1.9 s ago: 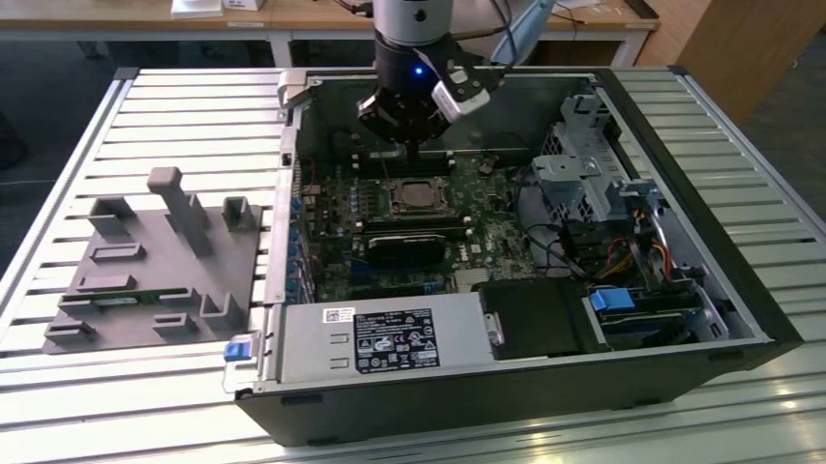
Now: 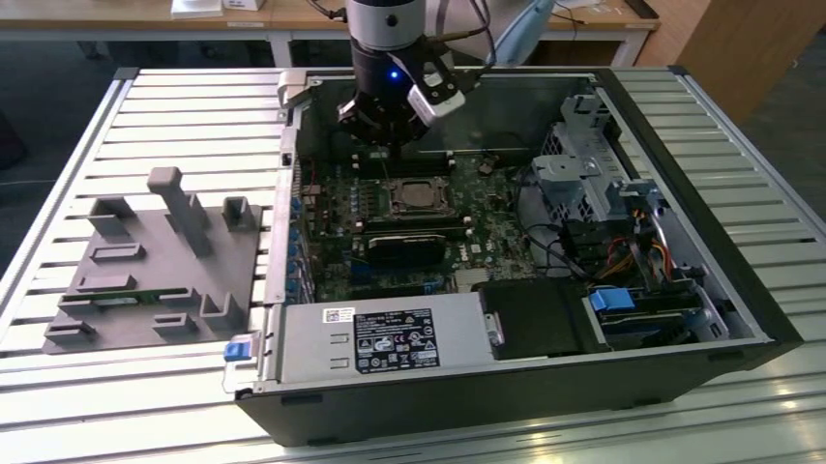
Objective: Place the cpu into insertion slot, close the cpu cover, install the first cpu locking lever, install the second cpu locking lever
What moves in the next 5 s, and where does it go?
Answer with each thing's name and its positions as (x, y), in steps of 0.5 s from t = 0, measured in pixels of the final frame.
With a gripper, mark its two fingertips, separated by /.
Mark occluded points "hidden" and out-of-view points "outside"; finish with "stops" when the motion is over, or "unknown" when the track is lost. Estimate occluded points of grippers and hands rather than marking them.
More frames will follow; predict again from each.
gripper: (395, 171)/(394, 171) (393, 169)/(393, 169) (393, 169)/(392, 169) (390, 169)/(389, 169) (382, 170)/(381, 170) (374, 170)/(374, 170) stops

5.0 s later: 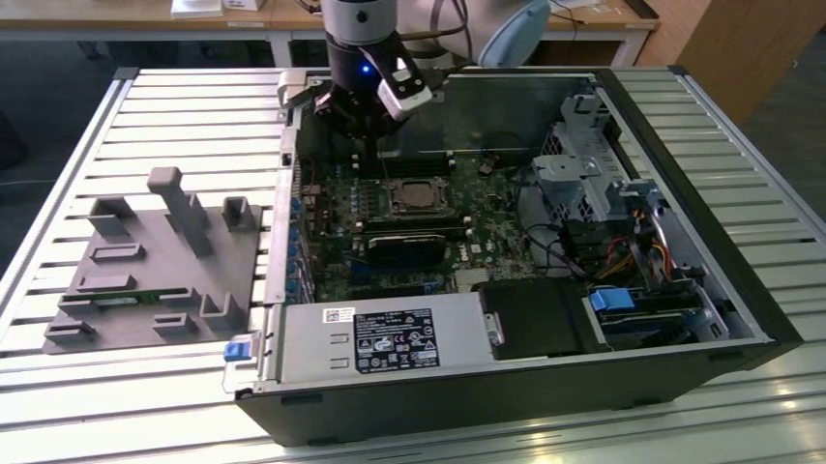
metal cpu locking lever: (386, 170) (386, 170) (387, 170) (388, 169) (388, 169) (390, 169) (394, 169) (405, 171) stops
gripper: (372, 165)/(371, 165) (372, 164)/(371, 164) (373, 164)/(373, 164) (376, 164)/(375, 164) (381, 163)/(380, 163) (385, 163)/(385, 163) (389, 164)/(389, 164) (394, 164)/(394, 164) stops

